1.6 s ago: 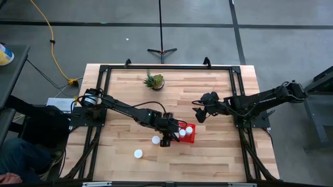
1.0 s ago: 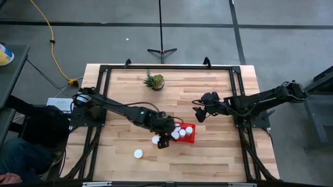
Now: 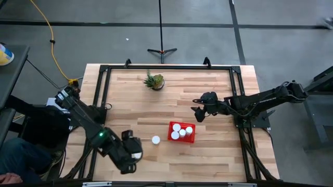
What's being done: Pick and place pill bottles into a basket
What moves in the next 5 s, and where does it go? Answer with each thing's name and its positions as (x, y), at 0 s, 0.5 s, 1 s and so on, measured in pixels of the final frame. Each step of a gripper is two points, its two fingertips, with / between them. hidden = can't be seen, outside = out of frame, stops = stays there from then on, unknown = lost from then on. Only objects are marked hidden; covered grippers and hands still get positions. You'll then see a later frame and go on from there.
robot's left gripper: (138, 148)/(139, 161) (139, 145)/(138, 158) (135, 146)/(135, 157) (135, 146)/(135, 157) (133, 146)/(132, 158) (134, 144)/(132, 158) (138, 145)/(136, 160) (140, 147)/(137, 161) (141, 147)/(139, 162) (142, 148)/(139, 160) (142, 149)/(140, 159)

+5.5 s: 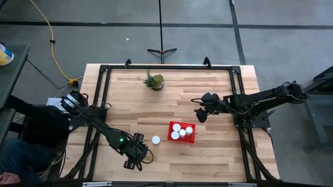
robot's left gripper: (142, 150)/(139, 159) (151, 151)/(149, 161) (175, 128)/(175, 138) (185, 120)/(187, 129) (185, 123)/(186, 132) (187, 125)/(188, 134) (184, 120)/(185, 128) (183, 121)/(184, 129) (182, 124)/(182, 132) (183, 121)/(183, 134) (167, 120)/(169, 132)
robot's right gripper: (194, 111)/(199, 105) (199, 108)/(204, 102) (205, 104)/(210, 98) (211, 103)/(218, 98) (210, 95)/(216, 90) (203, 102)/(207, 96) stops

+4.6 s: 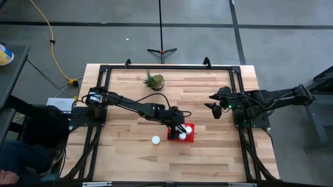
robot's left gripper: (182, 121)/(182, 134) (163, 122)/(165, 135) (154, 131)/(155, 142) (159, 135)/(161, 147) (178, 133)/(178, 145) (159, 128)/(159, 138) (154, 120)/(156, 129) (158, 135)/(156, 145) (157, 137)/(155, 147) (158, 132)/(157, 145) (157, 133)/(156, 146)

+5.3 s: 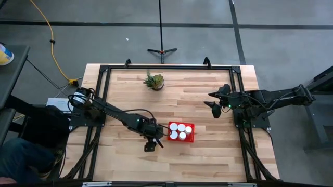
white-capped orange pill bottle: (156, 140) (156, 140) hidden hidden hidden (177, 135) (184, 135) (188, 136) stops
robot's left gripper: (157, 134)/(156, 145) (159, 136)/(158, 145) (159, 136)/(159, 145) (159, 136)/(158, 144) (166, 136)/(165, 145) (179, 130)/(179, 139) (187, 131)/(187, 141) (189, 131)/(189, 141) (188, 133)/(189, 142) (188, 131)/(188, 142) (193, 125)/(195, 135)
robot's right gripper: (204, 102)/(208, 95) (204, 102)/(208, 95) (206, 102)/(210, 95) (209, 103)/(214, 97) (211, 100)/(217, 95) (213, 99)/(219, 93) stops

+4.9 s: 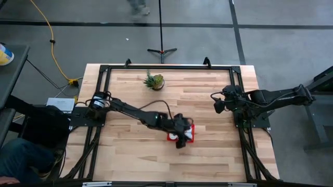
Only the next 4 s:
robot's left gripper: (189, 128)/(191, 139) (195, 108)/(195, 109) (169, 102)/(169, 103) (137, 104)/(137, 105) (131, 102)/(131, 103) (132, 106)/(132, 106) (131, 103)/(131, 103) stops
robot's right gripper: (214, 98)/(220, 93) (211, 96)/(217, 90) (214, 97)/(218, 89) (215, 98)/(218, 91) (211, 107)/(211, 106) (210, 100)/(210, 100) (211, 95)/(211, 95) stops

